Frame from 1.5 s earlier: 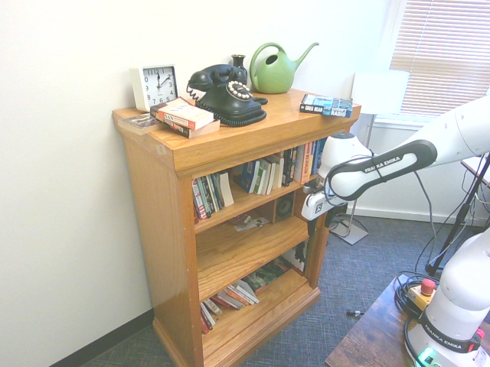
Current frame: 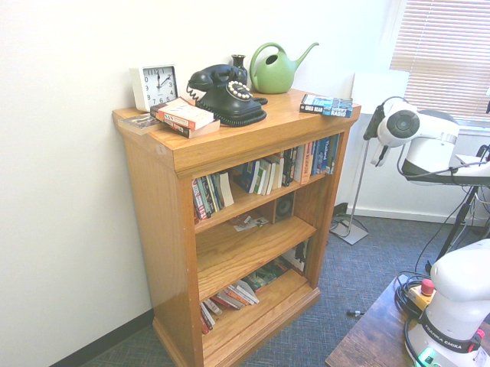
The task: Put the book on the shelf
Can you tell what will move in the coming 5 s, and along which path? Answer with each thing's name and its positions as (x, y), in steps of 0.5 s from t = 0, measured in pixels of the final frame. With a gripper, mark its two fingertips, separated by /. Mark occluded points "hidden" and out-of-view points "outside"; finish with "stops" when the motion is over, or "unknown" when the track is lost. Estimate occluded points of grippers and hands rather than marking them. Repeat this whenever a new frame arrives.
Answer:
blue paperback book: (326, 106) (326, 106) (326, 106) (326, 106) (325, 106) (324, 106) (325, 106) (338, 108) (353, 123) (344, 156) (314, 177)
robot gripper: (372, 148)/(381, 122) (362, 136)/(368, 110) (352, 125)/(356, 99) (339, 122)/(342, 96) (337, 119)/(340, 98) (337, 115)/(339, 102) (339, 113)/(341, 104) (351, 116)/(354, 107) (366, 134)/(370, 126) (357, 169)/(362, 161) (325, 190)/(331, 183)

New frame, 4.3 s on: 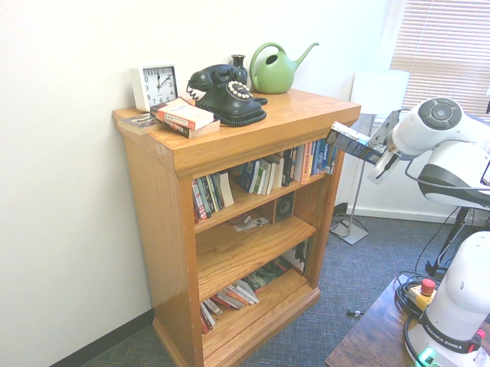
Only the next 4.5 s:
blue paperback book: (357, 143) (325, 176) (299, 180) (277, 181) (259, 182) (251, 183) (245, 183) (242, 181) stops
robot gripper: (370, 155)/(374, 147) (337, 189)/(342, 181) (308, 192)/(313, 185) (287, 192)/(292, 186) (267, 193)/(273, 187) (257, 194)/(262, 188) (249, 193)/(254, 187) (244, 189)/(250, 183) (241, 187)/(249, 180) (236, 188)/(250, 178)

